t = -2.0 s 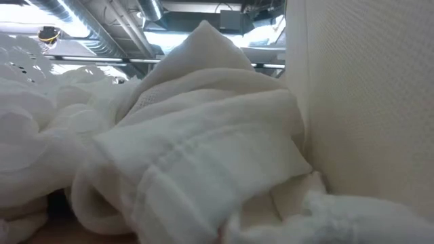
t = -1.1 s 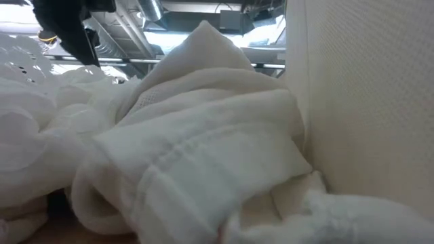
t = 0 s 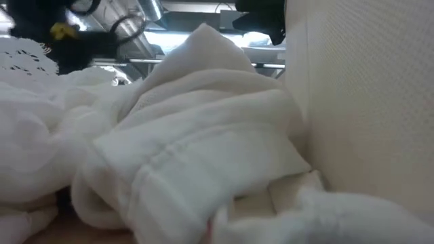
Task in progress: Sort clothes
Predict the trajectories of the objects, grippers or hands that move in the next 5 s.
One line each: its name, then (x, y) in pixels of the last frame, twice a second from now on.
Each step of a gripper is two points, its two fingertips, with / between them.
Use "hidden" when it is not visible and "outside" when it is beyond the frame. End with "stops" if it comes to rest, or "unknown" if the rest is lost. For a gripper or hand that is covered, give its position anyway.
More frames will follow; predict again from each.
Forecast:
plain white garment: (180, 96) (177, 75) (175, 61) (176, 62) (178, 62) (185, 56) (201, 49) (216, 41) (222, 30) hidden (266, 8)
white lace-trimmed garment: (62, 134) (69, 118) (76, 105) (78, 104) (79, 101) (80, 103) (90, 106) (103, 116) (106, 128) stops
small white garment with red lettering: (227, 178) (224, 178) (220, 178) (220, 178) (220, 178) (217, 178) (212, 178) (211, 176) stops
left gripper: (73, 96)/(65, 95) (118, 46)/(111, 49) outside outside outside outside outside outside outside (125, 14)/(93, 16) (125, 14)/(93, 16)
right gripper: (233, 24)/(276, 44) (226, 12)/(271, 37) (203, 6)/(254, 34) (174, 11)/(215, 31) (170, 8)/(185, 18) outside outside outside outside outside outside

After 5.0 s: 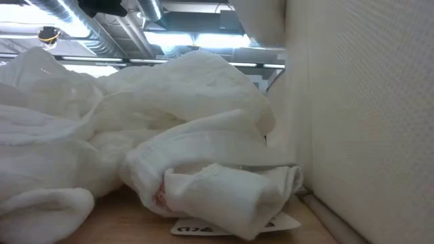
plain white garment: (266, 8) (263, 23) hidden hidden hidden hidden hidden hidden hidden hidden hidden
cream fabric bin: (368, 108) (368, 108) (367, 109) (366, 109) (364, 110) (364, 110) (364, 110) (361, 111) (359, 113) (357, 114) (357, 116)

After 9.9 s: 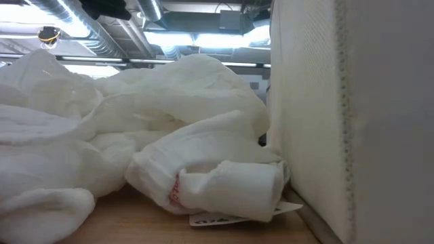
white lace-trimmed garment: (108, 130) (108, 130) (108, 130) (108, 130) (108, 130) (105, 138) (97, 140) (96, 117) (87, 95) (84, 95) (80, 96)
left gripper: (130, 18)/(96, 18) (130, 18)/(96, 18) (133, 16)/(100, 20) (149, 22)/(123, 37) (162, 53)/(130, 58) (139, 98)/(103, 98) (114, 110)/(104, 110) (115, 61)/(106, 60) outside outside outside

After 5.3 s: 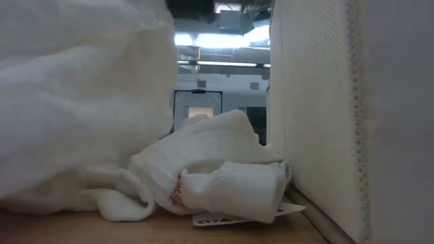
white lace-trimmed garment: (78, 96) (74, 96) (70, 95) (67, 95) (73, 92) (105, 78) (225, 37) (234, 7) (248, 18) (261, 28) (261, 30)
right gripper: (153, 7)/(170, 17) (144, 5)/(157, 12) (137, 3)/(146, 7) (133, 4)/(141, 8) (143, 6)/(151, 10) outside outside outside outside outside outside

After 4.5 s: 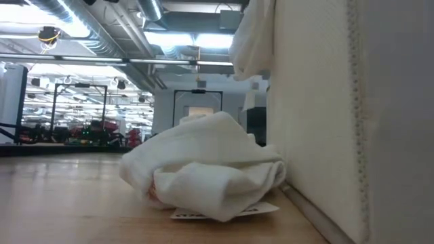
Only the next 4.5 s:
white lace-trimmed garment: (261, 28) (261, 30) (264, 28) (262, 28) (261, 28) (261, 28) (263, 16) (269, 8) hidden hidden
small white garment with red lettering: (204, 167) (204, 167) (204, 167) (204, 167) (204, 167) (204, 167) (204, 167) (203, 167) (199, 168) (192, 169)
left gripper: outside outside outside outside outside (198, 69)/(195, 77) (215, 27)/(210, 32) (247, 9)/(242, 17) outside outside

